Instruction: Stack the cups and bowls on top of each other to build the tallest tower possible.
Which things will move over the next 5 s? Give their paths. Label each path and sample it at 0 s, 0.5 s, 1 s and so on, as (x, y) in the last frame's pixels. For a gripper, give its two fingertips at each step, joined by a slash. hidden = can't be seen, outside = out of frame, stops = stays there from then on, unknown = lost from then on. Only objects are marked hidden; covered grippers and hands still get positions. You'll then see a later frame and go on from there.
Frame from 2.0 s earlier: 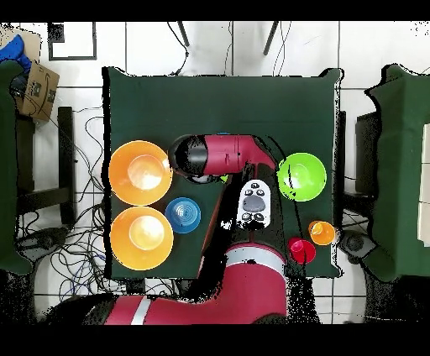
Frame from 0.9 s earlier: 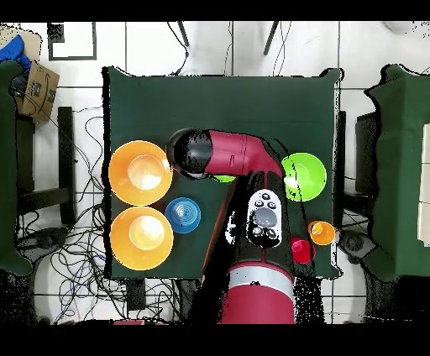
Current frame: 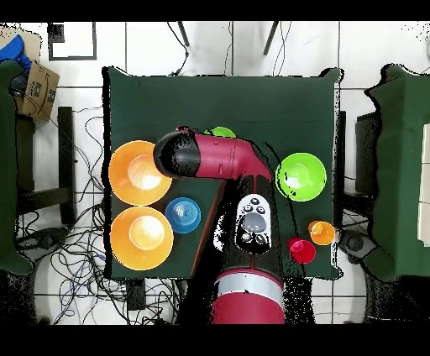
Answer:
yellow-green cup: hidden hidden hidden (222, 156) (222, 156) (222, 156) (222, 156) hidden (219, 152) (217, 150) (217, 147)
gripper: (203, 136)/(203, 136) (197, 149)/(197, 149) (202, 157)/(202, 157) (220, 173)/(220, 173) (243, 179)/(243, 179) (240, 170)/(240, 170) (222, 156)/(222, 156) (209, 150)/(209, 150) (200, 154)/(200, 154) (202, 158)/(202, 158) (205, 156)/(205, 156)

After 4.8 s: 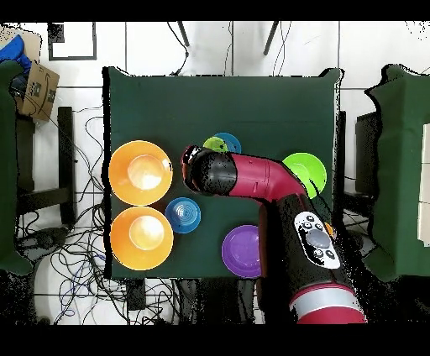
small green bowl: hidden hidden hidden hidden (239, 150) (240, 147) (237, 144) (234, 144) (234, 143) (233, 142) (230, 143)
gripper: (205, 157)/(205, 157) (203, 157)/(203, 157) (204, 158)/(204, 158) (215, 152)/(215, 152) (225, 143)/(225, 143) (226, 138)/(226, 138) (223, 137)/(223, 137) (223, 136)/(223, 136) (223, 134)/(223, 134) (222, 134)/(222, 134) (216, 136)/(216, 136)

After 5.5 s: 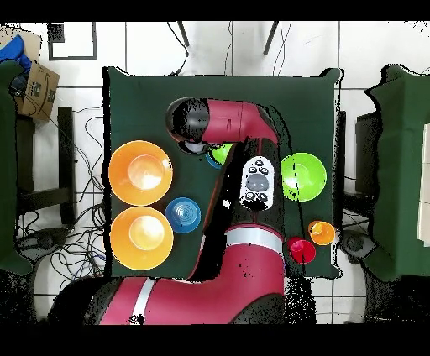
small green bowl: (226, 144) (225, 146) (223, 147) (222, 147) (220, 146) (217, 147) (219, 146) stops
gripper: (212, 138)/(212, 138) (211, 140)/(211, 140) (209, 141)/(209, 141) (206, 140)/(206, 140) (204, 141)/(204, 141) (201, 142)/(201, 142) (204, 141)/(204, 141) (207, 139)/(215, 142) (208, 133)/(220, 138) (207, 130)/(220, 134) (208, 126)/(221, 131)

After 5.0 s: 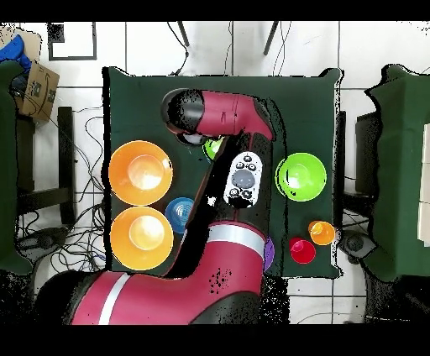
gripper: (208, 126)/(221, 131) (210, 112)/(224, 118) (209, 100)/(224, 107) (212, 100)/(227, 109) (217, 139)/(231, 149) (215, 165)/(229, 175) (224, 178)/(237, 187) (222, 190)/(235, 198) (223, 193)/(236, 201) (230, 189)/(242, 195) (227, 194)/(239, 200)

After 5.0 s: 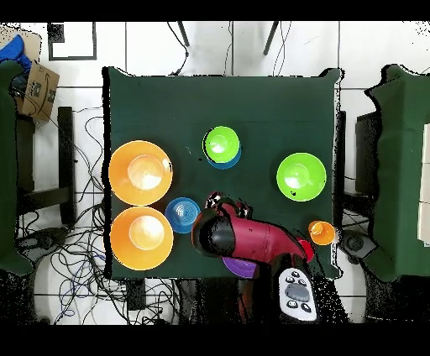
gripper: (227, 194)/(239, 200) (225, 198)/(238, 204) (224, 203)/(236, 209) (226, 209)/(238, 215) (229, 216)/(241, 221) (231, 218)/(242, 224) (231, 220)/(242, 225) (230, 221)/(241, 227) (229, 225)/(240, 230) (229, 226)/(240, 232) (232, 231)/(243, 236)

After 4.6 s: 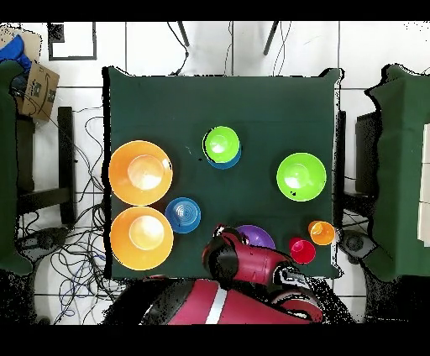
purple bowl: (249, 251) (251, 254) (252, 256) (256, 259) stops
gripper: (230, 226)/(240, 232) (232, 231)/(243, 236) (232, 237)/(242, 242) (236, 240)/(246, 246) (237, 241)/(247, 247) (240, 237)/(251, 242) (240, 233)/(251, 240) (229, 230)/(241, 237) (227, 229)/(239, 235) (228, 227)/(239, 233) (229, 231)/(240, 238)

